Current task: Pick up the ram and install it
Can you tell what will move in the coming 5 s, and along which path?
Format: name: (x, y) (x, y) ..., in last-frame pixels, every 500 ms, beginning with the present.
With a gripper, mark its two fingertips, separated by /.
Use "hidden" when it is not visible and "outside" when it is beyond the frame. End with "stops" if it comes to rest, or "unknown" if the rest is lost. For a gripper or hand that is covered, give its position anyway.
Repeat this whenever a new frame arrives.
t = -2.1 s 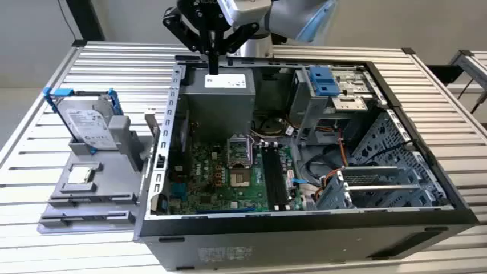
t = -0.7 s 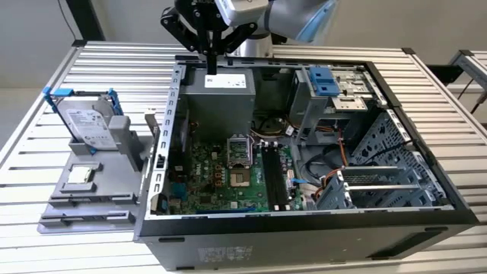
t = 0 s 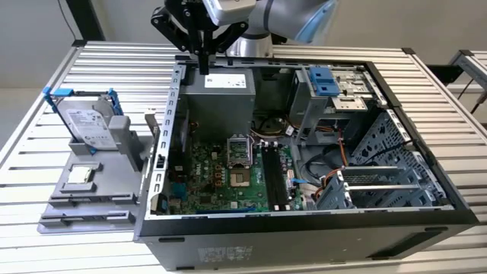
gripper: (203, 73)/(203, 73) (196, 73)/(196, 73) (188, 73)/(188, 73) (181, 73)/(181, 73) (173, 73)/(173, 73) (164, 73)/(164, 73) (157, 73)/(157, 73) (149, 73)/(149, 73) (141, 73)/(141, 73) (132, 74)/(132, 74) (124, 74)/(124, 74)

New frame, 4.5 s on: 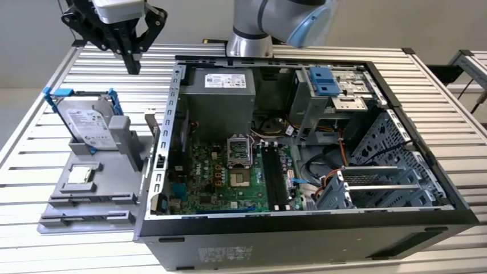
gripper: (132, 74)/(132, 74) (124, 74)/(124, 74) (115, 74)/(115, 74) (106, 74)/(106, 74) (96, 74)/(96, 74) (86, 74)/(86, 74) (76, 74)/(76, 74) (65, 74)/(65, 74) (54, 74)/(54, 74) (51, 74)/(51, 74) (49, 78)/(49, 78)

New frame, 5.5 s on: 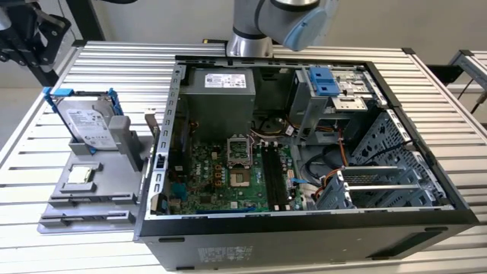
gripper: (44, 86)/(44, 86) (40, 93)/(40, 93) (37, 97)/(37, 97) (36, 98)/(36, 98) (35, 100)/(35, 100) (33, 103)/(33, 103) (29, 109)/(29, 109) (25, 117)/(25, 117) (20, 124)/(20, 124) (15, 133)/(15, 133) (10, 140)/(10, 140)

